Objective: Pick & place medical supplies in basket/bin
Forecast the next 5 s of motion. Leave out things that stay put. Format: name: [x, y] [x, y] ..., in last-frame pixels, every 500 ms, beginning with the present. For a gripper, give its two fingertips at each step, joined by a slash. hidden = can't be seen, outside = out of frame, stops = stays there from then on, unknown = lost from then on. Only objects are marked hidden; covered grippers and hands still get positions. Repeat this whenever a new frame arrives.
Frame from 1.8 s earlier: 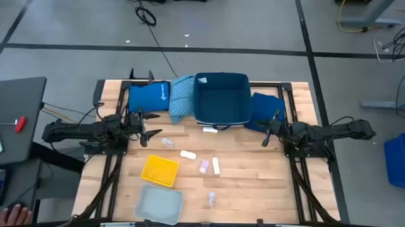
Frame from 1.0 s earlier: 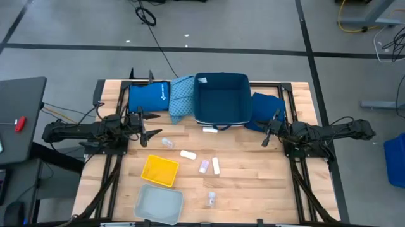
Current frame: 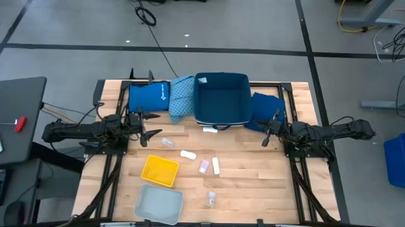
robot's right gripper: [252, 121]/[253, 120] [252, 121]/[253, 121] [252, 121]/[253, 121] [252, 121]/[253, 121] [252, 121]/[253, 120] [253, 120]/[253, 119] [253, 119]/[254, 118] [252, 124]/[252, 123] [248, 131]/[249, 124] [244, 134]/[246, 125] [231, 149]/[231, 140]

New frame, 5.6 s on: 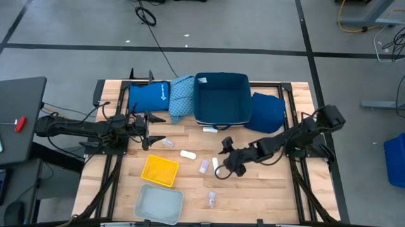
white cylindrical bottle: [216, 166] [216, 166] [216, 166] [216, 167] [216, 168] [209, 177] [202, 168] [190, 157] [181, 144] stops
robot's left gripper: [166, 121]/[166, 137] [166, 121]/[166, 137] [166, 122]/[166, 137] [166, 122]/[166, 137] [166, 122]/[166, 137] [166, 122]/[166, 137] [166, 123]/[166, 138] [170, 127]/[167, 142] [176, 131]/[173, 146] [191, 132]/[189, 148] [191, 141]/[191, 146]
robot's right gripper: [223, 162]/[219, 154] [221, 166]/[215, 160] [221, 166]/[213, 162] [219, 166]/[216, 165] [217, 165]/[216, 165] [210, 176]/[209, 175] [200, 168]/[199, 168] [194, 155]/[193, 154] [180, 145]/[180, 144] stops

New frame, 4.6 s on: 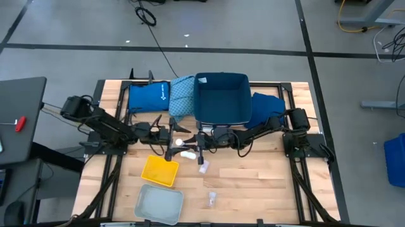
white cylindrical bottle: [180, 143] [180, 144] [179, 146] [177, 148] [173, 153] [162, 164] [165, 168] [166, 169] stops
robot's left gripper: [192, 132]/[190, 148] [191, 144]/[191, 145] [190, 146]/[190, 148] [189, 149]/[188, 150] [183, 154]/[182, 155] [168, 169]/[168, 170] [165, 173]/[164, 174] [166, 171]/[165, 176] [171, 165]/[169, 177] [176, 161]/[174, 172] [180, 150]/[179, 162]
robot's right gripper: [180, 145]/[180, 144] [180, 146]/[180, 145] [182, 150]/[181, 144] [192, 158]/[191, 149] [221, 169]/[219, 161] [222, 169]/[220, 161] [221, 169]/[219, 161] [221, 169]/[219, 161] [218, 168]/[216, 160] [205, 160]/[204, 152] [197, 157]/[196, 145]

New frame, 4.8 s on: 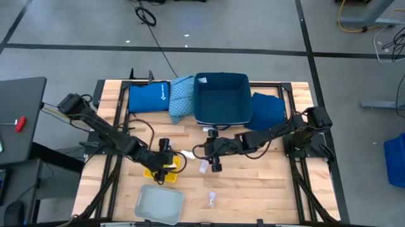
white rounded bottle: [188, 154] [188, 154] [188, 154] [188, 155] [188, 155] [188, 155] [190, 155] [193, 154] [197, 151] [201, 145] [203, 141]
robot's left gripper: [178, 155]/[177, 168] [183, 140]/[184, 153] [180, 140]/[180, 154] [177, 138]/[178, 151] [178, 138]/[178, 151] [178, 138]/[178, 151] [178, 139]/[178, 152] [178, 140]/[178, 153] [178, 142]/[177, 155] [192, 134]/[192, 148] [204, 134]/[202, 149]
robot's right gripper: [200, 158]/[199, 147] [195, 161]/[194, 149] [192, 159]/[192, 147] [191, 162]/[191, 151] [190, 162]/[190, 152] [191, 157]/[191, 155] [193, 159]/[193, 158] [196, 158]/[196, 158] [203, 150]/[203, 149] [206, 145]/[206, 144] [206, 142]/[206, 141]

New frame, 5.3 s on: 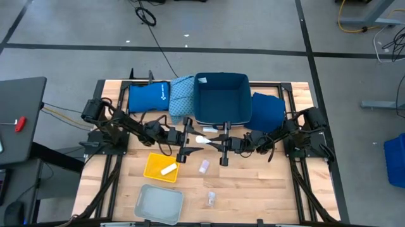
white rounded bottle: [203, 140] [203, 140] [203, 141] [203, 143] [201, 149] [181, 156] [168, 160] [161, 163] stops
robot's left gripper: [205, 136]/[204, 148] [205, 138]/[205, 144] [205, 140]/[205, 142] [206, 141]/[206, 144] [204, 148]/[204, 150] [187, 157]/[186, 159] [171, 168]/[171, 170] [164, 169]/[163, 173] [168, 164]/[166, 175] [185, 153]/[184, 165] [194, 145]/[192, 158]
robot's right gripper: [205, 142]/[206, 141] [206, 142]/[206, 141] [205, 142]/[205, 141] [203, 144]/[205, 132] [211, 151]/[211, 142] [217, 155]/[217, 146] [217, 152]/[217, 143] [217, 152]/[217, 143] [217, 150]/[218, 141] [217, 147]/[218, 139] [208, 140]/[209, 132]

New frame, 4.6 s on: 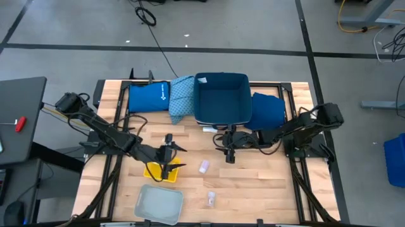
small white tube: [210, 130] [210, 130] [210, 130] [211, 130] [209, 139] [204, 155] [197, 158] [197, 155] [201, 154] [206, 154] [208, 154]
small lilac bottle: [204, 166] [204, 166] [204, 166] [204, 166] [204, 166] [203, 171] [203, 175] stops
robot's left gripper: [188, 151]/[187, 163] [194, 143]/[192, 156] [191, 142]/[189, 155] [191, 142]/[190, 155] [191, 142]/[189, 155] [191, 142]/[189, 155] [191, 144]/[189, 156] [190, 147]/[188, 160] [196, 143]/[194, 156] [205, 146]/[202, 159] [211, 150]/[209, 161]
robot's right gripper: [216, 148]/[216, 140] [208, 138]/[209, 130] [212, 135]/[213, 127] [213, 134]/[213, 126] [212, 140]/[212, 137] [209, 158]/[208, 156] [198, 159]/[198, 157] [197, 156]/[197, 155] [207, 157]/[207, 155] stops

